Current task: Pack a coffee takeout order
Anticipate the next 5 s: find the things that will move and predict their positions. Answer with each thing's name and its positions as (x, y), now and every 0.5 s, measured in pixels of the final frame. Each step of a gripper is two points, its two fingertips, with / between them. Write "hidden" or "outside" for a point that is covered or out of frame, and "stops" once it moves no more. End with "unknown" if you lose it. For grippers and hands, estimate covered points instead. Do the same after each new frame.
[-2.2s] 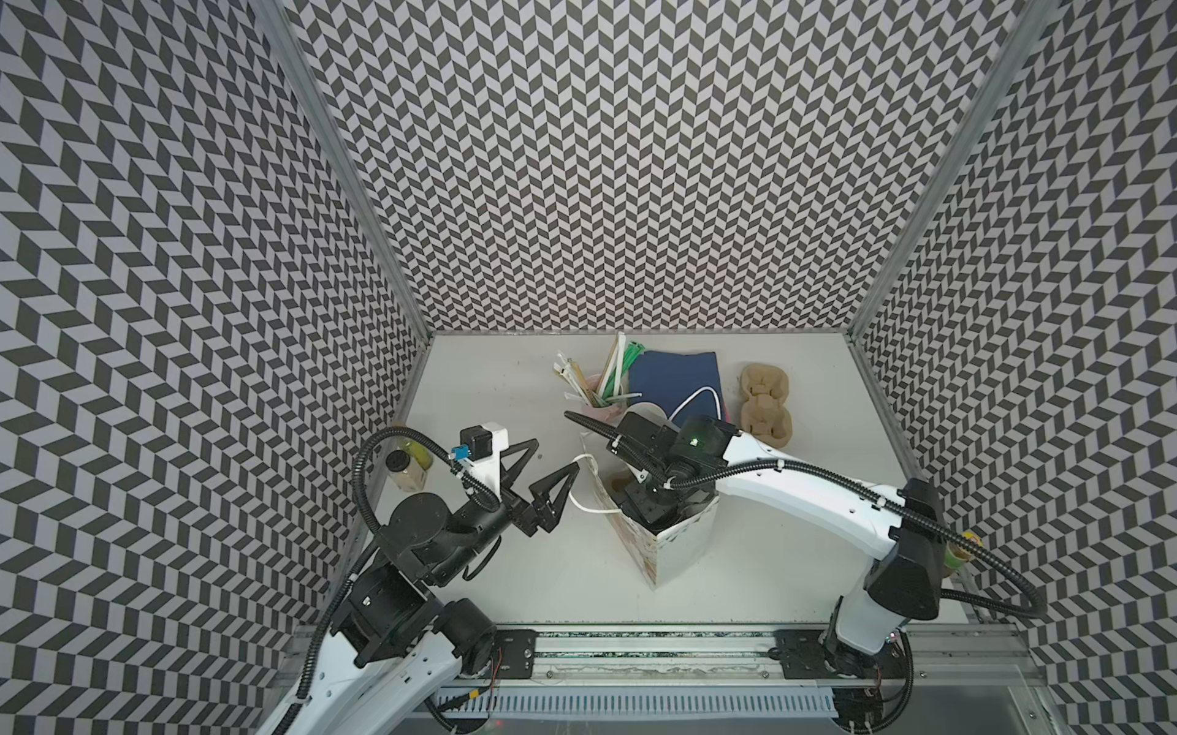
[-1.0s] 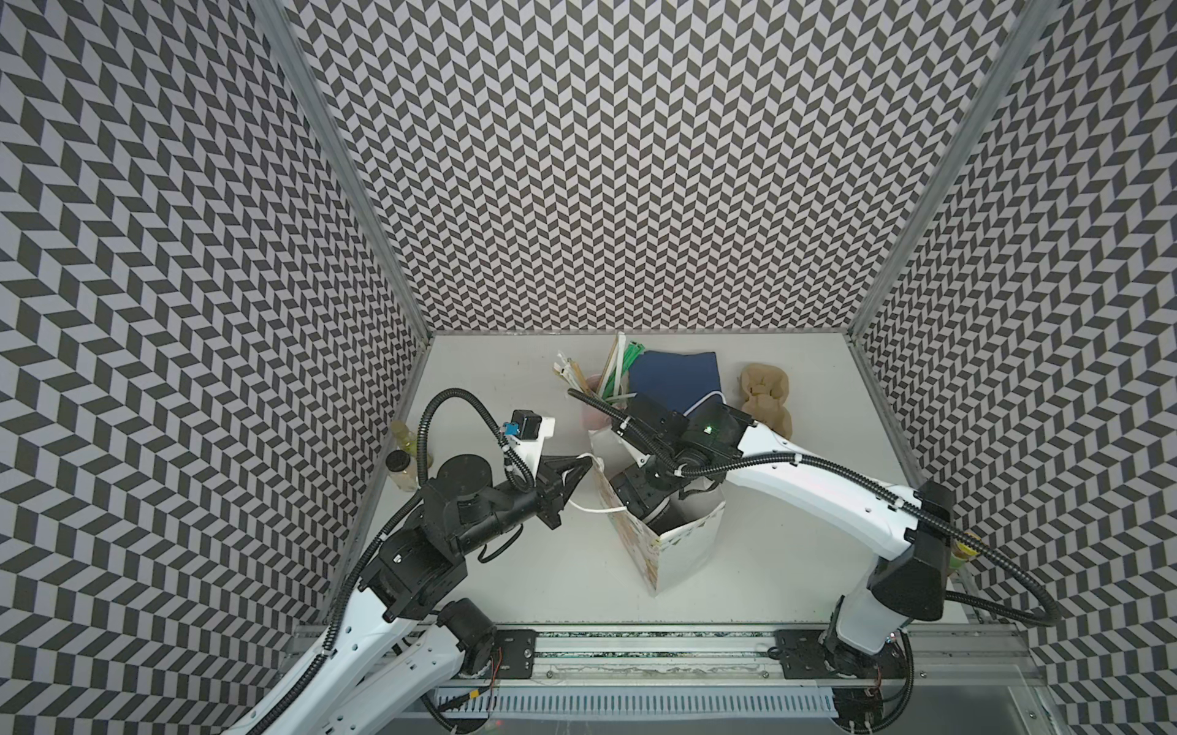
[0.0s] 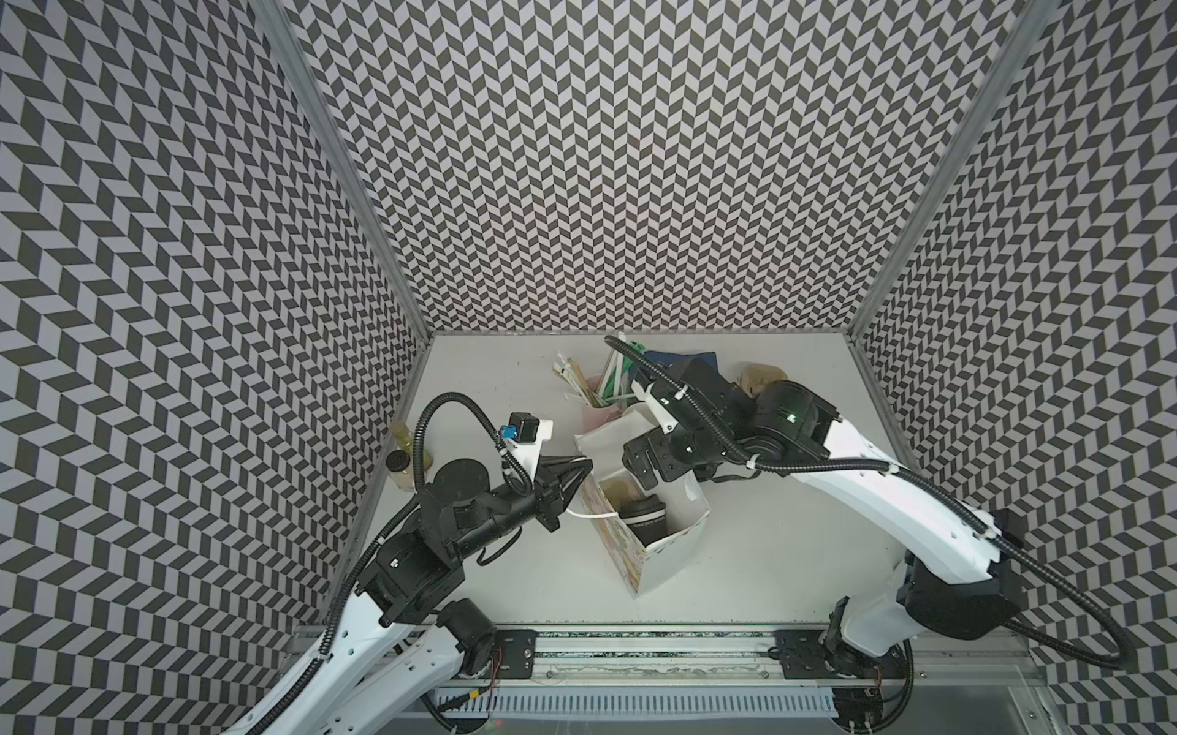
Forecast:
white wrapped straw: (579, 382) (579, 382) (579, 382) (579, 382) (579, 382) (579, 382) (579, 382) (583, 382) (586, 382) (587, 363) (587, 341)
left gripper: (590, 459)/(594, 465) (542, 420)/(571, 437) (522, 389)/(559, 412) (543, 370)/(563, 391) (565, 351)/(566, 369) (566, 368)/(567, 384) (566, 386)/(568, 399) (566, 378)/(569, 388) (566, 369)/(570, 377) (566, 355)/(569, 361) (565, 337)/(567, 343)
right gripper: (629, 469)/(649, 489) (693, 397)/(696, 426) (730, 356)/(725, 389) (723, 361)/(725, 393) (717, 366)/(725, 397) stops

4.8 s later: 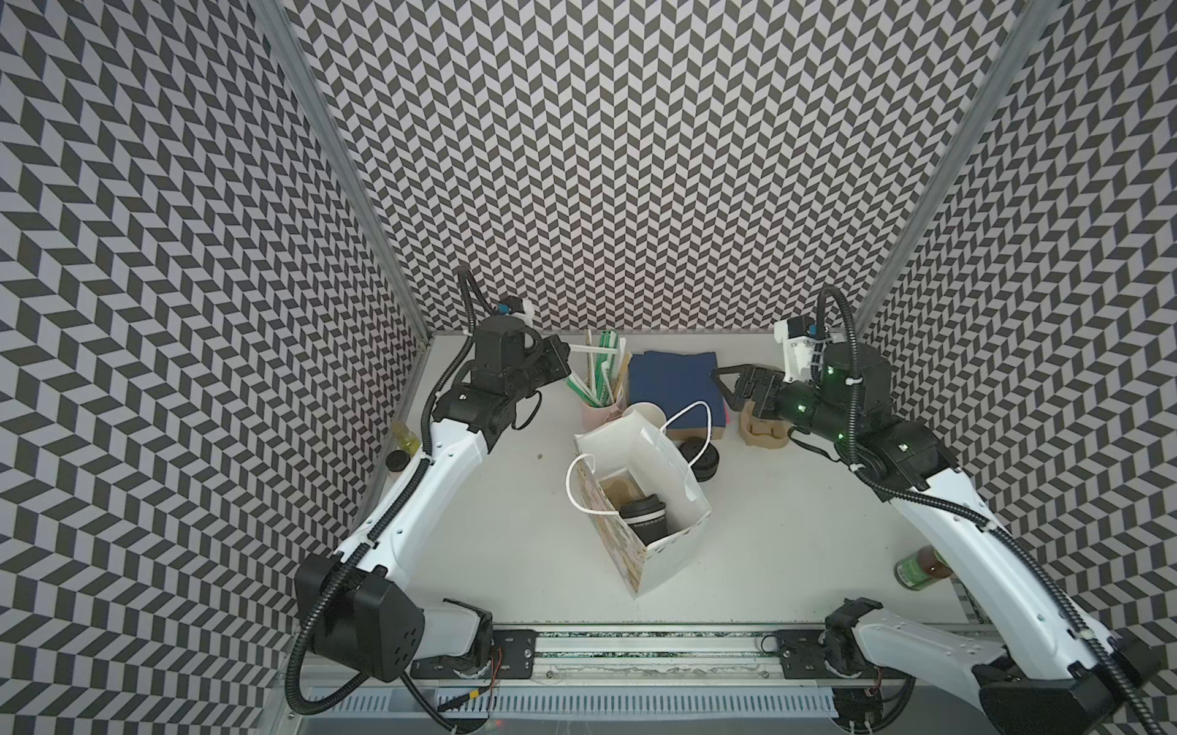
white wrapped straw: (587, 349) (587, 329) (548, 290) (571, 386) (593, 412) (599, 441) (599, 475) (604, 495) stops
left gripper: (566, 345)/(568, 351) (563, 325)/(565, 331) (509, 296)/(513, 303) (528, 390)/(531, 396) (554, 403)/(558, 410) (572, 422)/(575, 431) (583, 436)/(584, 450) (583, 402)/(583, 427) (578, 366)/(578, 399) stops
right gripper: (715, 369)/(728, 402) (715, 369)/(728, 402) (719, 369)/(732, 402) (721, 374)/(729, 401) (712, 359)/(711, 388) (691, 359)/(689, 384) (676, 370)/(675, 391) (673, 379)/(675, 400) (675, 386)/(678, 405) stops

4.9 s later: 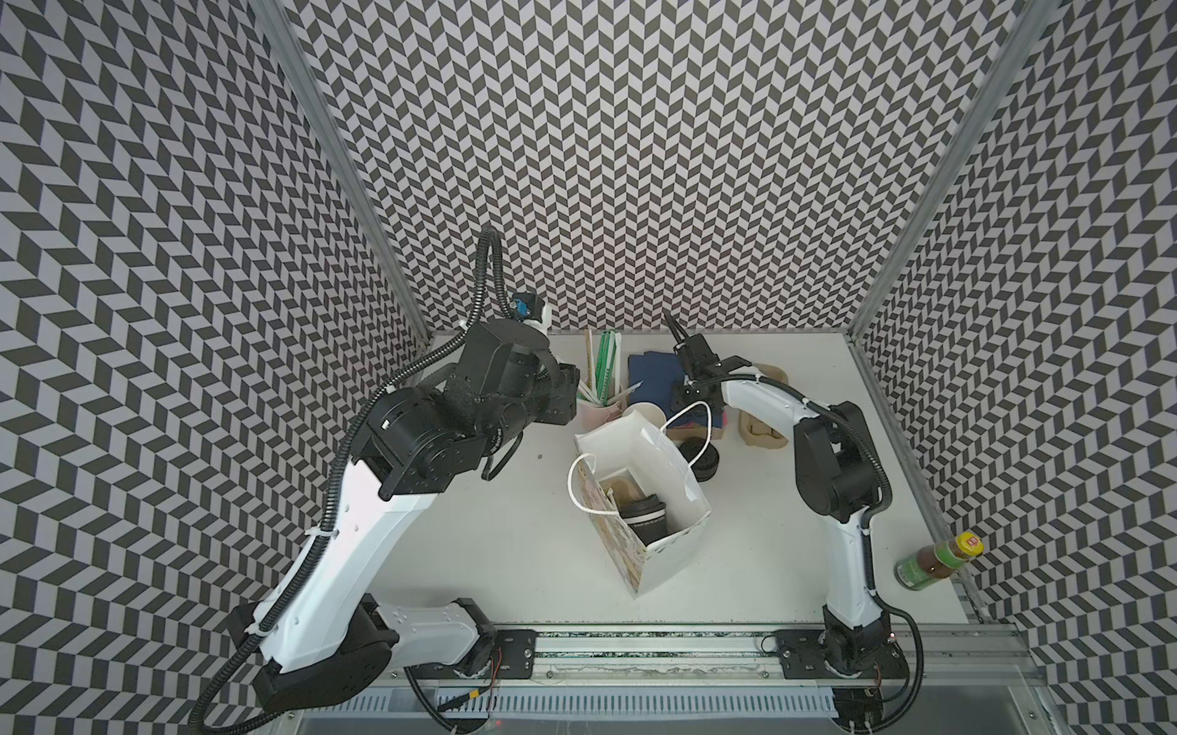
left gripper: (576, 371)/(576, 404) (570, 375)/(570, 410) (568, 379)/(568, 413) (568, 382)/(568, 417) (568, 385)/(568, 420) (567, 387)/(567, 422) stops
right gripper: (679, 390)/(680, 408) (675, 384)/(677, 404) (673, 377)/(673, 399) (679, 390)/(680, 408) (680, 390)/(682, 408) (689, 385)/(693, 402) (696, 381)/(701, 396) (697, 382)/(703, 397) (697, 388)/(705, 401) stops

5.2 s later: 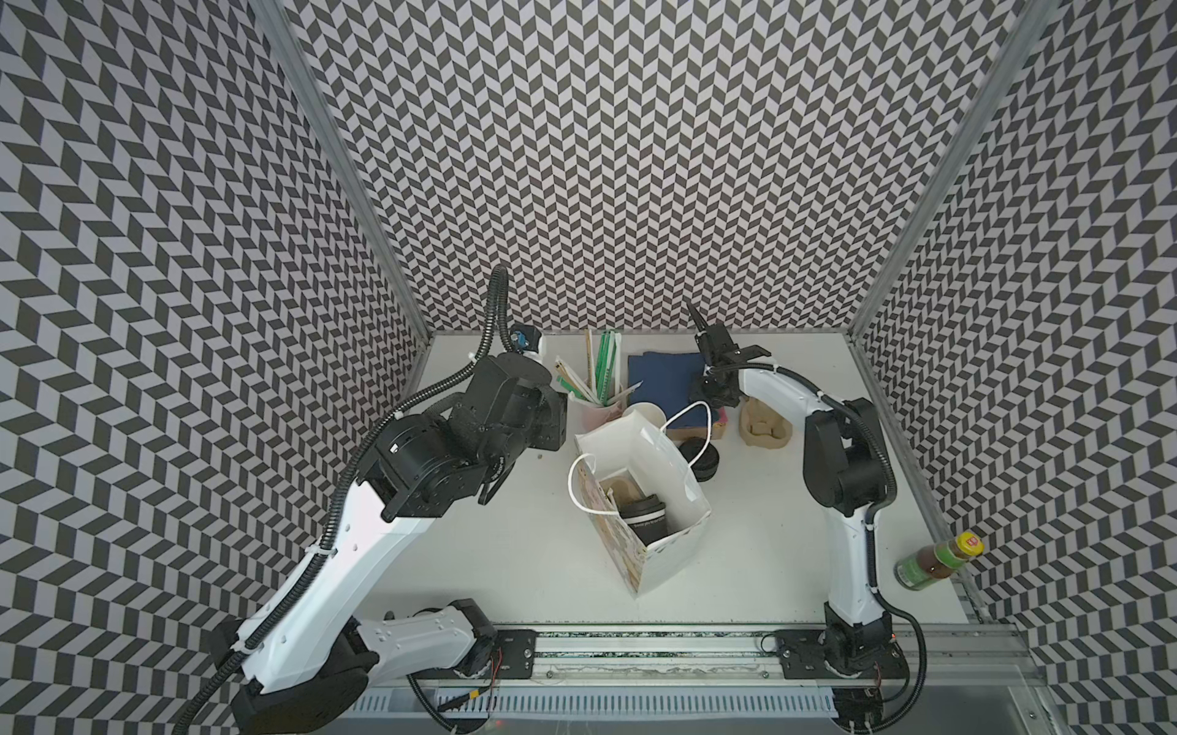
dark blue napkin: (673, 388) (671, 379) (686, 364) (690, 379) (690, 380) (700, 363) (714, 339) (733, 287) (643, 394) (632, 458) (643, 471)
left gripper: (565, 395)/(565, 430) (563, 395)/(563, 432) (563, 395)/(563, 432) (563, 395)/(563, 432) (561, 400)/(561, 437) (550, 400)/(556, 424) (536, 398)/(549, 408) (501, 391)/(528, 386) (461, 390)/(500, 384) stops
right gripper: (703, 397)/(706, 402) (697, 377)/(699, 382) (708, 360)/(710, 366) (701, 388)/(703, 394) (706, 393)/(707, 398) (716, 376)/(718, 381) (729, 353)/(731, 358) (754, 307)/(756, 312) (672, 409)/(673, 415) (649, 483)/(651, 488) (650, 501)/(654, 508)

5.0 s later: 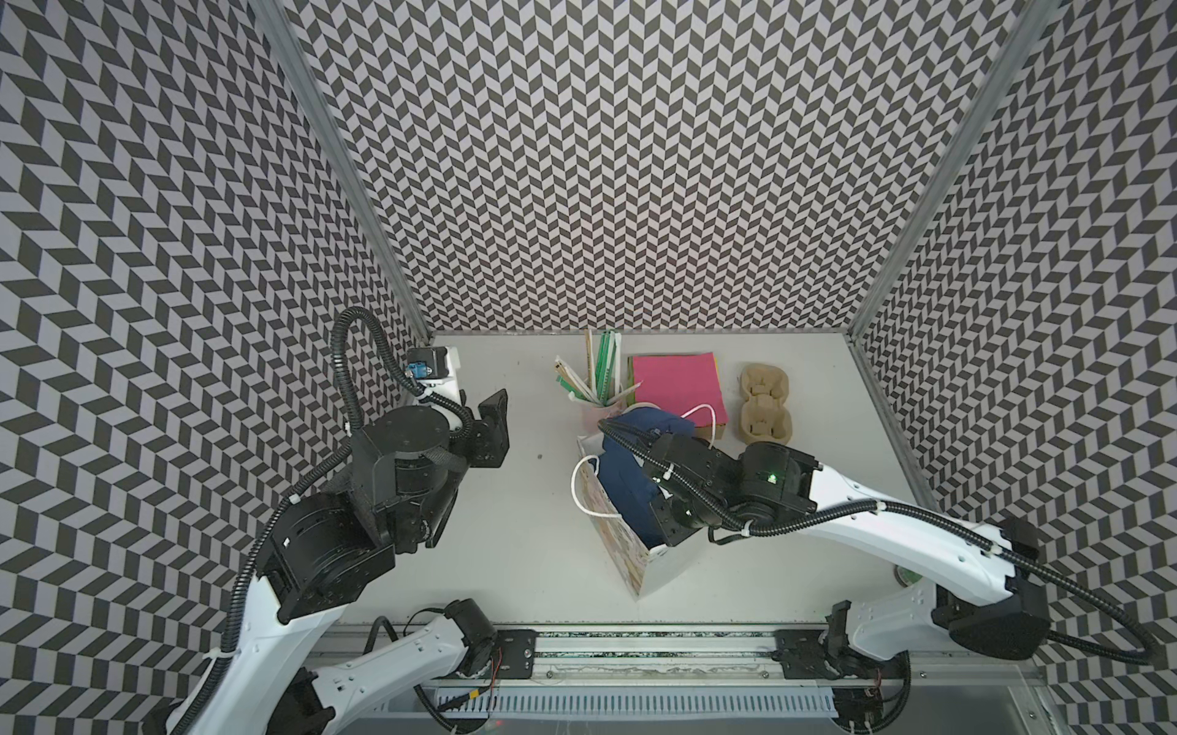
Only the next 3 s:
left gripper: (465, 395)/(504, 390) (469, 401)/(508, 395) (462, 412)/(504, 406) (471, 439)/(519, 437) (462, 452)/(504, 447) (456, 432)/(497, 426) (463, 421)/(506, 415)
right gripper: (651, 503)/(655, 509) (631, 474)/(649, 502) (723, 353)/(728, 393) (800, 402)/(835, 408) (789, 419)/(831, 423) stops

